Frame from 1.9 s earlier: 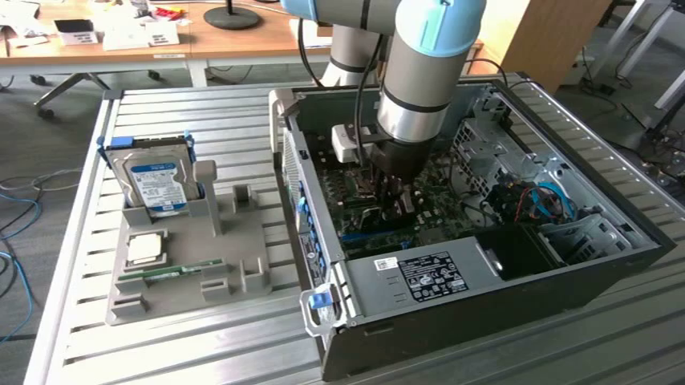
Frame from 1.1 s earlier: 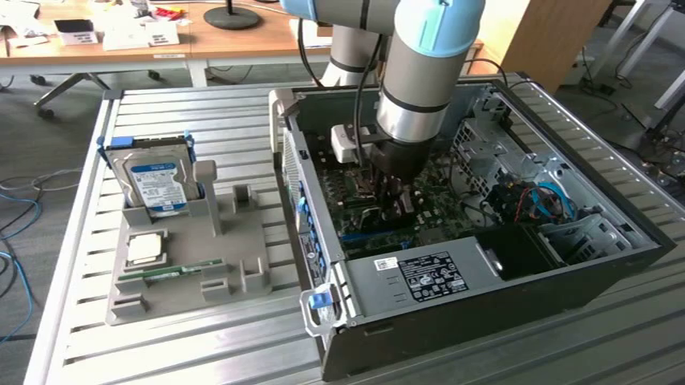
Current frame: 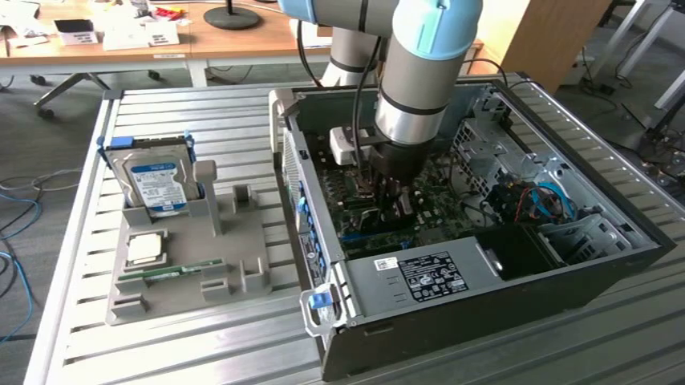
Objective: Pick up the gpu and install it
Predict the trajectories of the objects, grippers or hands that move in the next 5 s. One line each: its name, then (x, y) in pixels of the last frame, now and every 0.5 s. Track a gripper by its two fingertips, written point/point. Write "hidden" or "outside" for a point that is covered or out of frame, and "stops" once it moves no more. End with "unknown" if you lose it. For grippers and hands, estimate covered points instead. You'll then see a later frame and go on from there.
gripper: (377, 216)/(380, 225) (377, 216)/(380, 225) (376, 214)/(381, 227) (375, 210)/(383, 231) (375, 208)/(384, 229) (377, 201)/(386, 222) (379, 192)/(389, 214) (381, 183)/(391, 205) (383, 176)/(393, 197) stops

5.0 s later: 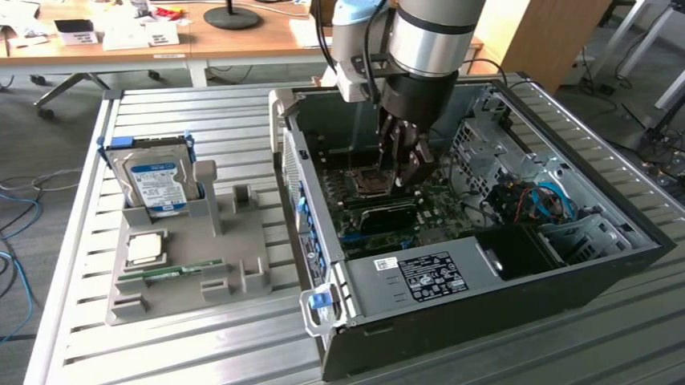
gripper: (385, 171)/(395, 192) (385, 171)/(395, 192) (385, 171)/(395, 192) (386, 175)/(393, 190) (388, 180)/(391, 185) stops

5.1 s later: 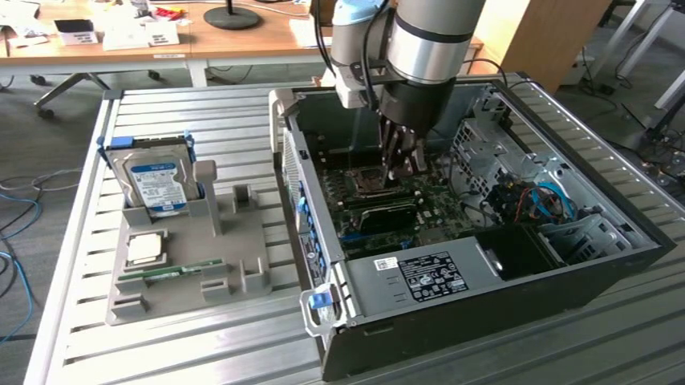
gripper: (388, 185)/(388, 185) (388, 185)/(388, 185) (388, 186)/(388, 187) (387, 187)/(388, 187) (387, 187)/(387, 188) (386, 190)/(386, 191) (386, 193)/(386, 193) (384, 199)/(384, 200) stops

